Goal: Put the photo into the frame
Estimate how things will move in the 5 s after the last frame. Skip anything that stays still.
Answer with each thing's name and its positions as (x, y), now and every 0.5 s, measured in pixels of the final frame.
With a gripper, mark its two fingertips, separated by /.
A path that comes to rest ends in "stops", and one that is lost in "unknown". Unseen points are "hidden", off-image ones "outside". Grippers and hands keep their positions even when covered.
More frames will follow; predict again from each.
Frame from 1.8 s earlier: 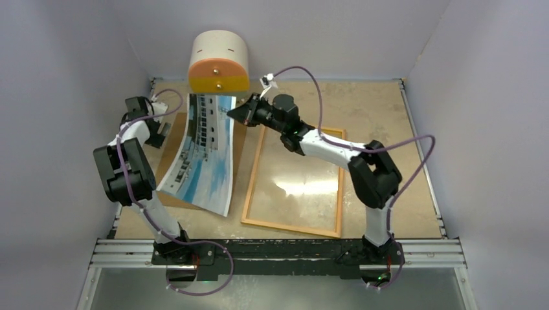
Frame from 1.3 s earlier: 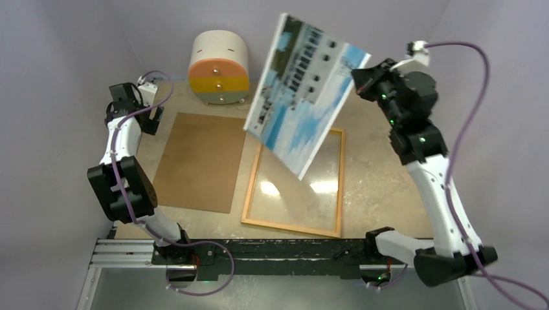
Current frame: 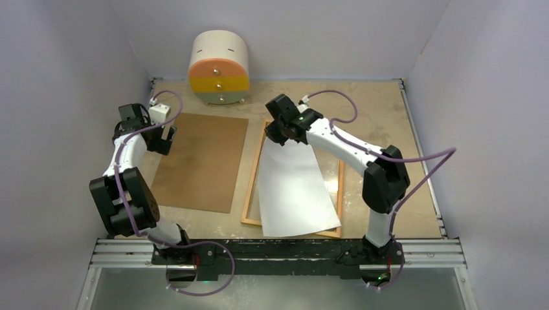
brown backing board: (202, 162) (202, 162) (202, 162) (202, 162) (202, 162) (202, 162) (202, 162) (202, 162) (202, 161) (194, 158) (185, 156)
robot's right gripper: (270, 134)/(270, 134) (284, 127)/(284, 127) (291, 124)/(291, 124) (282, 128)/(282, 128) (271, 131)/(287, 137) (266, 128)/(287, 136) (227, 145)/(248, 151) (228, 147)/(246, 156) (225, 145)/(240, 157) (221, 135)/(230, 146) (198, 133)/(200, 143)

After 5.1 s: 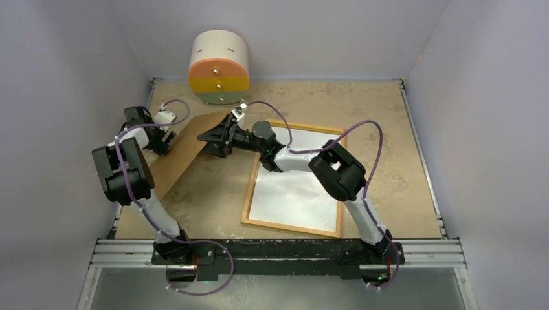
brown backing board: (183, 155) (190, 154) (208, 163) (227, 147) (233, 141) (232, 137) (225, 133) (219, 132) (214, 131) (209, 132) (208, 132)
robot's left gripper: (149, 142)/(166, 153) (153, 143)/(171, 155) (172, 146)/(183, 168) (190, 153)/(192, 184) (187, 155)/(184, 186) (189, 154)/(187, 184) (192, 155)/(193, 167) (184, 137)/(184, 138) (182, 134)/(183, 136) (182, 138)/(183, 140) (183, 139)/(184, 141)
robot's right gripper: (198, 137)/(201, 147) (210, 139)/(211, 140) (232, 153)/(232, 153) (251, 138)/(251, 138) (257, 136)/(257, 136) (258, 132)/(258, 132) (252, 129)/(252, 129) (236, 124)/(241, 136) (251, 124)/(265, 112) (240, 157)/(242, 129) (234, 141)/(236, 132)

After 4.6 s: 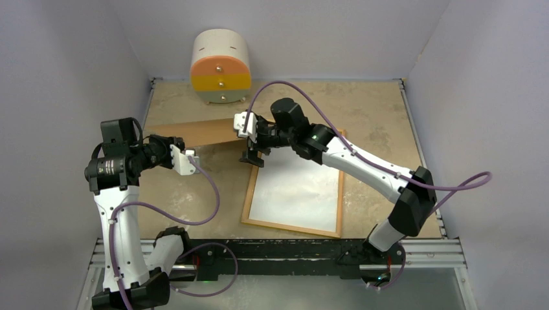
brown backing board: (208, 133) (208, 131) (207, 130) (216, 123) (220, 119) (235, 120) (260, 140) (285, 160) (301, 175) stops
robot's left gripper: (183, 139)/(183, 141) (183, 138)/(183, 140) (182, 133)/(182, 135) (174, 102)/(183, 129) (107, 51)/(146, 70) (111, 56)/(151, 72) (145, 88)/(174, 108) (185, 128)/(203, 146) (211, 137)/(225, 154) stops
robot's right gripper: (239, 159)/(241, 133) (234, 137)/(234, 132) (231, 141)/(233, 130) (229, 129)/(229, 129) (223, 112)/(223, 112) (239, 101)/(239, 101) (305, 114)/(305, 114) (327, 144)/(327, 144) (330, 157)/(330, 157) stops

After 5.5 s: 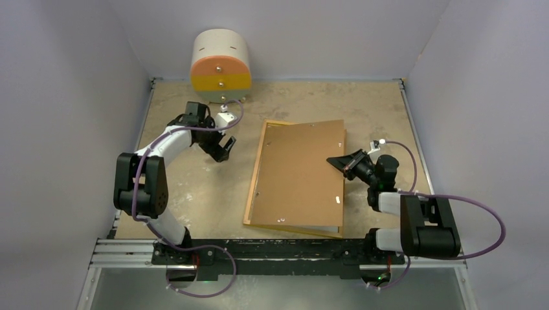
robot's left gripper: (212, 143)/(228, 158) (211, 143)/(226, 158) (210, 144)/(226, 159) (213, 145)/(228, 161) (215, 151)/(229, 168) (215, 152)/(229, 169) (214, 153)/(229, 169) (215, 149)/(229, 166) (231, 153)/(242, 164) (243, 165)/(247, 168) (245, 167)/(248, 169)
robot's right gripper: (328, 158)/(328, 158) (328, 157)/(328, 157) (329, 157)/(329, 157) (329, 157)/(329, 157) (326, 158)/(326, 158) (315, 153)/(324, 161) (313, 155)/(332, 164) (320, 145)/(340, 154) (282, 158)/(297, 162) (257, 191)/(265, 190) (253, 192)/(259, 190)

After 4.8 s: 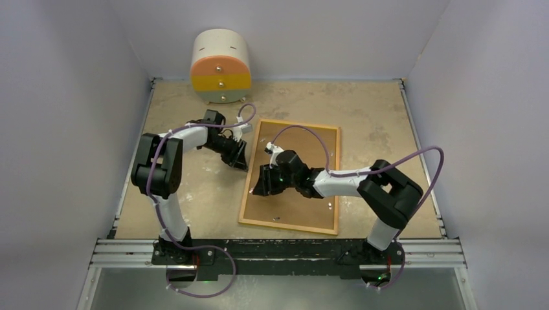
robot's left gripper: (245, 166)/(248, 169) (245, 167)/(248, 170) (245, 167)/(248, 170) (245, 169)/(248, 171) (245, 169)/(248, 171) (245, 169)/(248, 171) (245, 169)/(247, 172) (245, 169)/(247, 172) (249, 150)/(253, 154) (251, 154)/(253, 156) (251, 154)/(254, 156)
robot's right gripper: (253, 192)/(260, 190) (251, 191)/(256, 190) (248, 190)/(252, 189) (248, 188)/(250, 188) (251, 190)/(253, 189) (248, 190)/(250, 190) (249, 189)/(250, 189) (248, 188)/(250, 188) (268, 144)/(274, 145) (265, 141)/(270, 143) (263, 139)/(267, 140)

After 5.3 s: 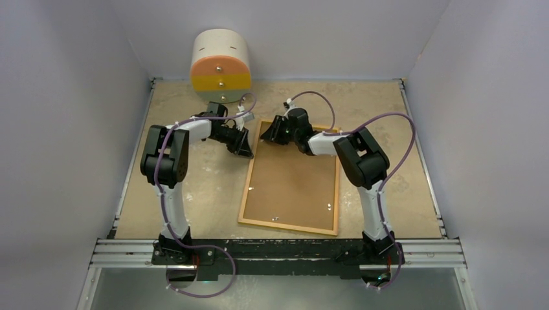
robot's left gripper: (251, 155)/(253, 156) (251, 155)/(253, 156) (251, 155)/(253, 156) (251, 155)/(253, 156) (251, 155)/(252, 156) (251, 155)/(252, 156) (251, 155)/(252, 156) (251, 156)/(252, 156) (245, 158)/(248, 161) (241, 167)/(245, 172) (238, 174)/(240, 181)
robot's right gripper: (261, 137)/(265, 138) (259, 138)/(262, 138) (257, 137)/(259, 138) (258, 133)/(265, 135) (297, 131)/(303, 134) (300, 130)/(305, 133) (303, 127)/(307, 129) (304, 126)/(308, 128) (301, 126)/(308, 129) (297, 158)/(309, 160) (326, 140)/(345, 151)

